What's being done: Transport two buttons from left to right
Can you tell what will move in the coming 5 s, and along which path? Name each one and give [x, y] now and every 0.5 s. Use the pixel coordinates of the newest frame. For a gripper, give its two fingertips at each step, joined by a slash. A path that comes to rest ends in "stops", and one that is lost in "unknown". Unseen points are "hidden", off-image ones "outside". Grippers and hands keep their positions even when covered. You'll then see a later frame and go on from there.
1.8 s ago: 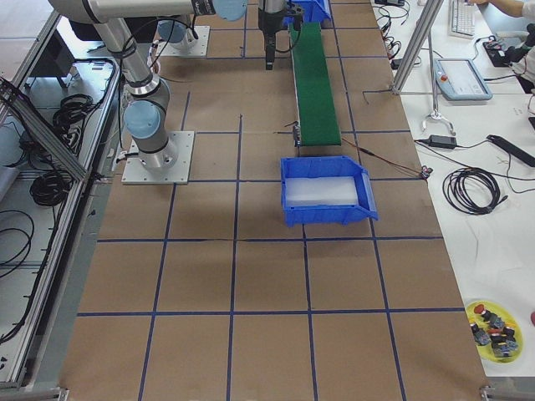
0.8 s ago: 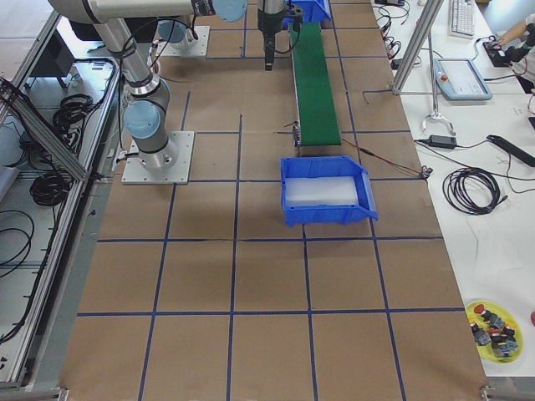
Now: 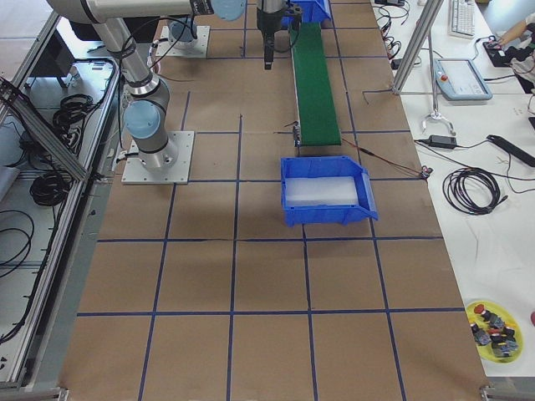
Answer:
robot's left gripper: outside outside outside outside outside/[287, 5] [285, 2]/[285, 11] [283, 3]/[283, 11] [282, 5]/[282, 12] [283, 7]/[283, 11] outside/[287, 1] outside

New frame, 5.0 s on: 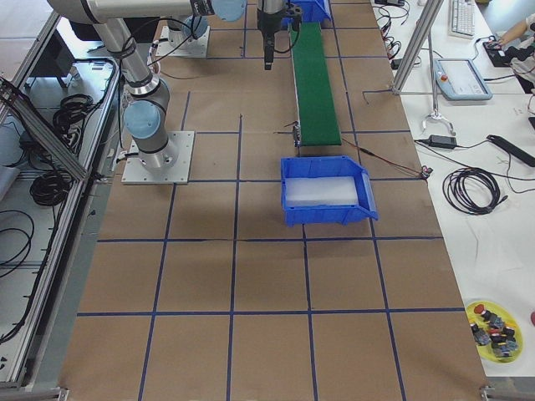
yellow-capped push button: hidden hidden hidden [311, 11] [310, 18] [309, 26] [308, 33] [308, 35] [309, 38] [309, 41] [310, 44]
robot's left gripper: outside outside outside [307, 12]/[308, 17] [303, 25]/[304, 30] [305, 28]/[305, 33] [305, 26]/[306, 33] [309, 5]/[310, 16] outside outside outside

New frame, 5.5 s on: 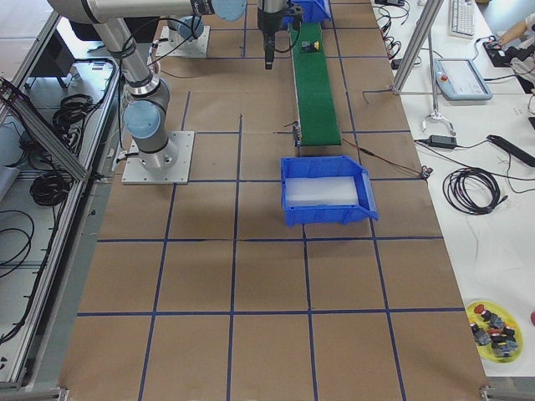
yellow-capped push button: [310, 47] [311, 50] [311, 53] [312, 55] [312, 58] [312, 61] [313, 64] [314, 68] [314, 71] [314, 74] [315, 77]
robot's left gripper: outside outside outside/[307, 3] outside/[306, 7] [304, 2]/[306, 11] [304, 5]/[305, 13] [304, 7]/[304, 11] outside outside outside [312, 1]/[313, 6]
robot's right gripper: [269, 52]/[269, 69] [268, 53]/[268, 69] [268, 52]/[268, 69] [274, 54]/[274, 71] [291, 61]/[291, 78] [298, 63]/[297, 81] [301, 69]/[300, 86] [305, 75]/[304, 92] stops

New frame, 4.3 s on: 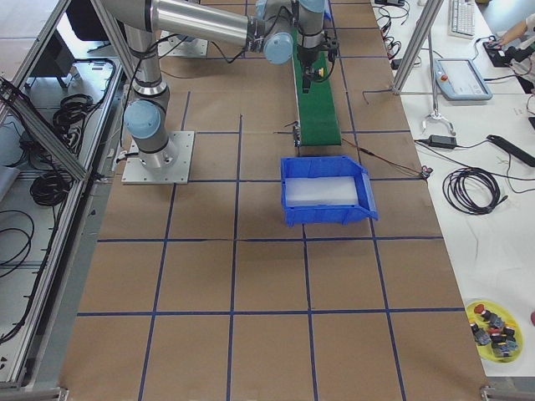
yellow-capped push button: [314, 74] [315, 76] [315, 80] [316, 83] [317, 87] [317, 91] [318, 94] [318, 98] [319, 101] [320, 105] [321, 107]
robot's left gripper: outside outside [309, 11]/[309, 16] [307, 22]/[307, 27] [307, 23]/[307, 28] [309, 15]/[311, 25] outside/[314, 9] outside outside outside outside
robot's right gripper: [306, 75]/[305, 92] [308, 77]/[307, 94] [311, 79]/[310, 96] [313, 80]/[313, 97] [314, 80]/[313, 97] [314, 83]/[313, 100] [313, 85]/[312, 103] [321, 88]/[321, 105] [323, 92]/[322, 109] [320, 96]/[320, 113] [318, 104]/[318, 116]

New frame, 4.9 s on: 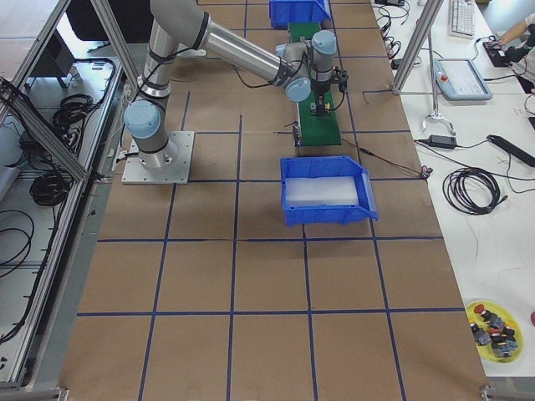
yellow-capped push button: [320, 108] [326, 106] [331, 103] [335, 131] [330, 159] [321, 174] [314, 185] [310, 190] [307, 195] stops
red-capped push button: [308, 41] hidden hidden hidden [309, 52] [310, 55] [310, 58] [311, 61] [311, 64] [311, 67] [312, 69]
robot's right gripper: [319, 102]/[319, 116] [317, 105]/[317, 112] [326, 99]/[327, 106] [331, 127]/[334, 135] [325, 158]/[328, 168] [316, 176]/[319, 186] [311, 182]/[314, 191] [308, 191]/[312, 200] [302, 192]/[305, 201] [302, 188]/[307, 203] [308, 178]/[315, 197]

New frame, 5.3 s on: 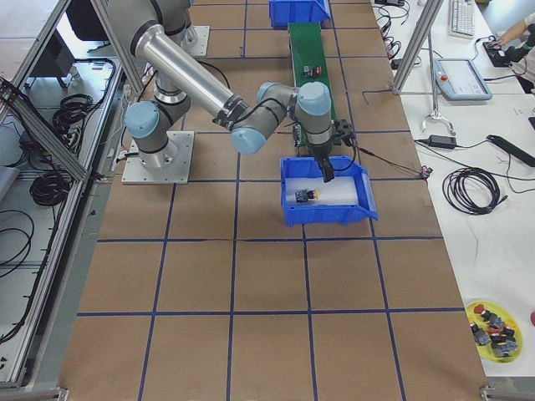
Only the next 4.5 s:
red-capped push button: [312, 71] [313, 75] [313, 78] [314, 80] [315, 83] [315, 86] [316, 89] [316, 92] [316, 95] [317, 99]
robot's right gripper: [320, 159]/[329, 179] [333, 113]/[342, 132] [322, 75]/[323, 94] [317, 72]/[318, 90] [316, 76]/[316, 94] [315, 78]/[316, 96] [314, 82]/[313, 100] [318, 83]/[318, 100] [321, 85]/[320, 102] [320, 88]/[319, 105]

